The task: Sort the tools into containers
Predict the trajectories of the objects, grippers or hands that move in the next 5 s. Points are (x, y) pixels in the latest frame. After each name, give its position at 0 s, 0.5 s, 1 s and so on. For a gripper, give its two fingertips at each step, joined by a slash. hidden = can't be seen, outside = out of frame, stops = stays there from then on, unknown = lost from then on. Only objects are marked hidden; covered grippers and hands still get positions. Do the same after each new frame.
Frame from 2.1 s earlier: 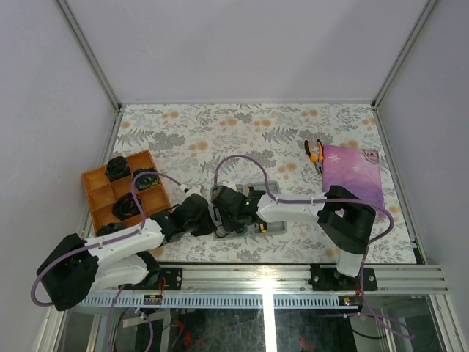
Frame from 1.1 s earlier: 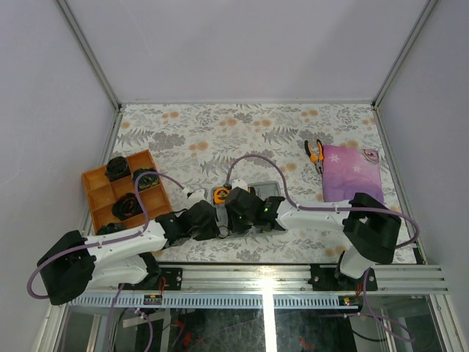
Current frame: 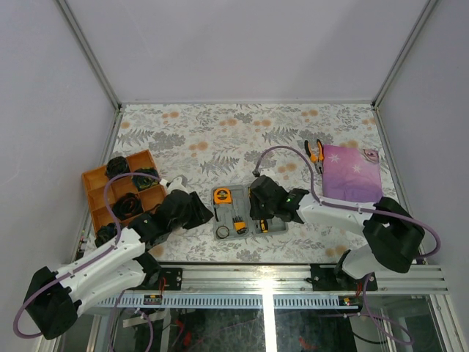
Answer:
orange-handled pliers: (315, 155) (315, 155) (315, 155) (315, 155) (315, 155) (315, 155) (315, 155) (315, 156) (314, 159) (301, 167) (279, 179)
robot's left gripper: (203, 216)/(211, 213) (203, 218)/(211, 215) (201, 217)/(210, 214) (195, 199)/(205, 196) (186, 186)/(198, 184) (187, 189)/(199, 188) stops
robot's right gripper: (251, 213)/(256, 213) (250, 214)/(252, 214) (246, 207)/(249, 205) (274, 168)/(282, 166) (300, 151)/(313, 151) (303, 147)/(314, 147) (305, 151)/(315, 150) (307, 151)/(310, 151) (305, 158)/(308, 158) (296, 157)/(299, 157) (266, 171)/(269, 170)

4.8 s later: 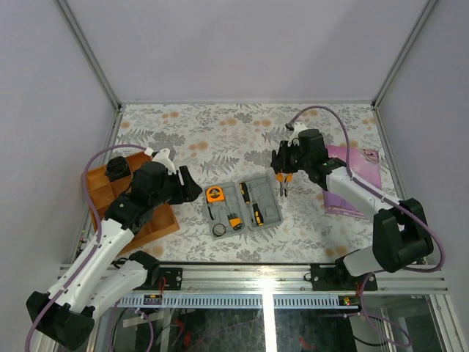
orange-handled pliers: (284, 175) (268, 187) (249, 212) (242, 213) (245, 215) (247, 215) (249, 216) (248, 216) (246, 216) (244, 213) (241, 210)
robot's left gripper: (186, 190)/(201, 189) (187, 190)/(202, 188) (192, 190)/(206, 189) (219, 202)/(231, 204) (235, 219)/(239, 219) (233, 218)/(246, 221) (232, 214)/(245, 216) (239, 217)/(249, 219) (245, 219)/(248, 219) (242, 215)/(245, 216) (232, 212)/(235, 212)
robot's right gripper: (273, 164)/(275, 163) (256, 196)/(257, 193) (258, 228)/(256, 225) (251, 225)/(248, 223) (250, 224)/(247, 222) (250, 224)/(247, 222) (252, 226)/(250, 225) (251, 230)/(249, 229) (250, 230)/(247, 229) (251, 229)/(243, 224) (247, 229)/(246, 217)

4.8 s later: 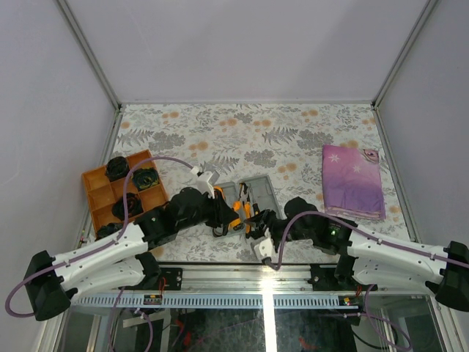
orange-handled pliers: (242, 210) (239, 210) (237, 209) (235, 208) (234, 209) (243, 209) (261, 207) (275, 204) (274, 205) (273, 207) (269, 209)
robot's left gripper: (234, 213)/(237, 213) (229, 210)/(231, 210) (228, 211)/(231, 211) (228, 210)/(231, 210) (230, 211)/(233, 211) (229, 209)/(238, 210) (212, 207)/(223, 205) (205, 218)/(216, 216) (204, 221)/(211, 220) stops
robot's right gripper: (248, 232)/(244, 222) (251, 209)/(261, 201) (242, 212)/(251, 208) (239, 212)/(242, 211) (238, 213)/(241, 212) (241, 212)/(244, 212) (268, 209)/(271, 208) (280, 207)/(283, 206) (279, 209)/(282, 208) (280, 210)/(283, 209) (275, 212)/(278, 211)

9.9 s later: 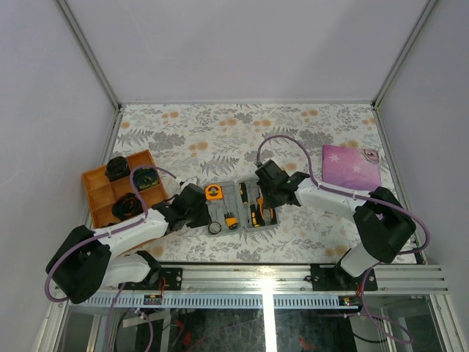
robot's right gripper: (268, 204)/(270, 203) (269, 201)/(269, 201) (267, 196)/(267, 196) (272, 200)/(273, 199) (270, 205)/(271, 205) (270, 204)/(271, 204) (271, 206)/(271, 206) (272, 205)/(273, 204) (260, 205)/(262, 204) stops

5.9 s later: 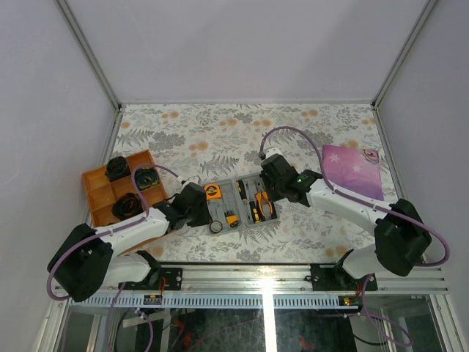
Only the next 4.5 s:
robot's right gripper: (268, 193)/(271, 193) (271, 198)/(273, 197) (267, 199)/(270, 198) (263, 191)/(265, 190) (260, 190)/(262, 189) (261, 189)/(261, 189) (260, 190)/(260, 190) (261, 192)/(261, 192) (261, 188)/(265, 187) (264, 195)/(271, 193)

